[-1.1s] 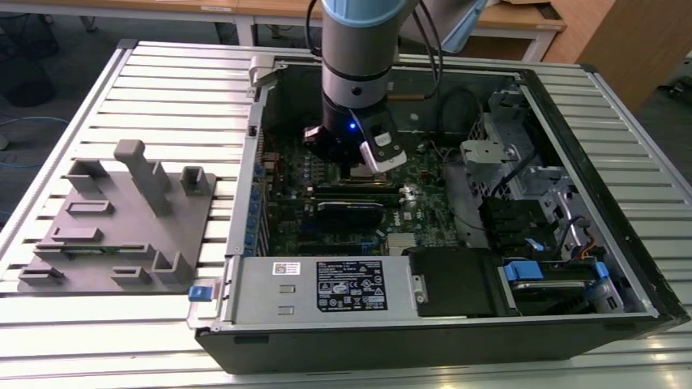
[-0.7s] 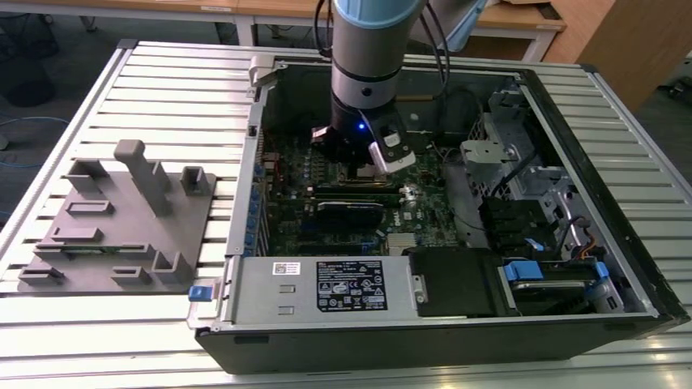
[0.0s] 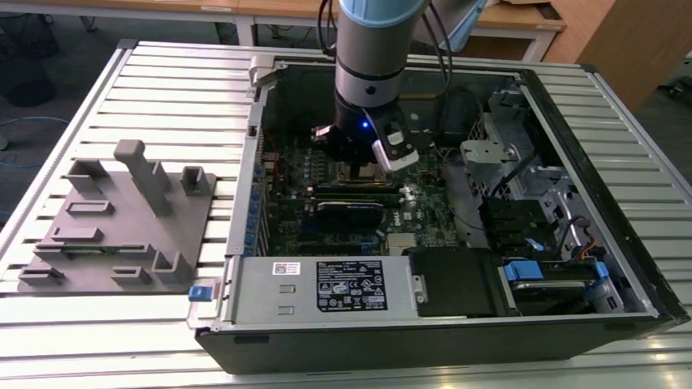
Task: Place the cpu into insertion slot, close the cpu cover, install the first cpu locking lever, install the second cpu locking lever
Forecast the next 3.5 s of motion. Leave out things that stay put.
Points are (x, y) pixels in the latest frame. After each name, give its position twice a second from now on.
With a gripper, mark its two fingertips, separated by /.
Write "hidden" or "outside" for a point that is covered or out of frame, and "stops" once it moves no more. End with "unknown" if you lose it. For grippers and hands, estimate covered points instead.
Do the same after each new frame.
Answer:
gripper: (356, 179)/(355, 179) (355, 175)/(355, 175) (355, 171)/(354, 171) (357, 169)/(357, 169) (363, 169)/(362, 169) stops

